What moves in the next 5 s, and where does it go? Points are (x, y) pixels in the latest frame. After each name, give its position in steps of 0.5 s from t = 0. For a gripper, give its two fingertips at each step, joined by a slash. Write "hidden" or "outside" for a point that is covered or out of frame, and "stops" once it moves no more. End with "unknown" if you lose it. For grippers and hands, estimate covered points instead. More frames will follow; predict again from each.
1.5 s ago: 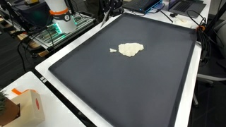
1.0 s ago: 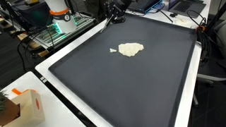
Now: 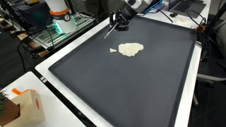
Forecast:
white dough scraper: (111, 30) (114, 30) (118, 29) (121, 28) (123, 25) (125, 22) (127, 20) (126, 22) (127, 24) (128, 25) (130, 28)
gripper: (109, 32)/(110, 32) (112, 32)/(113, 32) (114, 31)/(115, 32) (118, 28)/(118, 28) (122, 23)/(122, 24) (124, 22)/(125, 22) (125, 22)/(125, 22) (124, 24)/(124, 24) (125, 27)/(126, 27) (128, 29)/(128, 28) (129, 31)/(129, 30)

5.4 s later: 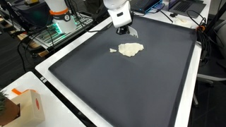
white dough scraper: (130, 30) (129, 33) (129, 34) (130, 34) (132, 33) (134, 30) (135, 24) (134, 18) (130, 12) (129, 9) (127, 7)
gripper: (128, 33)/(128, 32) (126, 35)/(127, 35) (127, 36)/(127, 35) (128, 35)/(128, 35) (129, 34)/(130, 34) (133, 31)/(133, 30) (133, 26)/(133, 26) (132, 20)/(132, 20) (128, 15)/(129, 15) (125, 11)/(126, 11) (126, 10)/(127, 10)

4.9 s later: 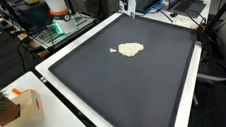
white dough scraper: (127, 7) (127, 9) (125, 13) (122, 20) (123, 28) (125, 35) (125, 35) (123, 38) (121, 42) (122, 43) (124, 42)
gripper: (126, 10)/(127, 10) (125, 13)/(125, 13) (124, 18)/(124, 18) (121, 24)/(121, 24) (124, 32)/(124, 31) (126, 38)/(126, 37) (126, 38)/(126, 38) (124, 40)/(123, 40) (122, 43)/(122, 43) (123, 44)/(123, 43) (126, 43)/(126, 42)

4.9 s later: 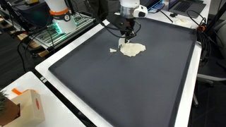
white dough scraper: (124, 42) (124, 42) (121, 43) (120, 44) (124, 43) (125, 42) (124, 42) (121, 43) (118, 44) stops
small lump of dough: (113, 50) (113, 50) (112, 51) (111, 52) (110, 52) (110, 52) (110, 52) (110, 52) (108, 52) stops
gripper: (126, 43)/(126, 42) (126, 43)/(125, 43) (122, 45)/(122, 45) (120, 46)/(120, 46) (126, 43)/(125, 43) (128, 43)/(128, 42) (126, 43)/(126, 43) (122, 46)/(122, 46) (118, 48)/(118, 47) (118, 47)/(118, 47) (119, 45)/(119, 45)

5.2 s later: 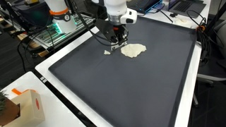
white dough scraper: (119, 43) (120, 39) (122, 35) (125, 28) (126, 23) (127, 20) (128, 20) (129, 21) (130, 24) (129, 28) (128, 33)
gripper: (120, 45)/(119, 45) (121, 42)/(121, 42) (122, 39)/(122, 38) (125, 33)/(125, 32) (127, 27)/(127, 27) (126, 24)/(126, 24) (127, 23)/(127, 22) (127, 23)/(127, 23) (128, 28)/(128, 28) (126, 33)/(126, 33) (126, 37)/(126, 37)

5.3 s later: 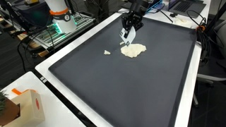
white dough scraper: (127, 35) (127, 36) (127, 37) (127, 38) (128, 37) (136, 36) (143, 34) (147, 32) (148, 31) (147, 30) (145, 30)
gripper: (126, 38)/(126, 38) (125, 40)/(125, 40) (124, 41)/(125, 41) (125, 40)/(125, 40) (127, 40)/(127, 40) (131, 40)/(131, 40) (141, 39)/(142, 39) (149, 36)/(149, 35) (148, 35)/(148, 34) (149, 31)/(149, 31) (144, 33)/(144, 33)

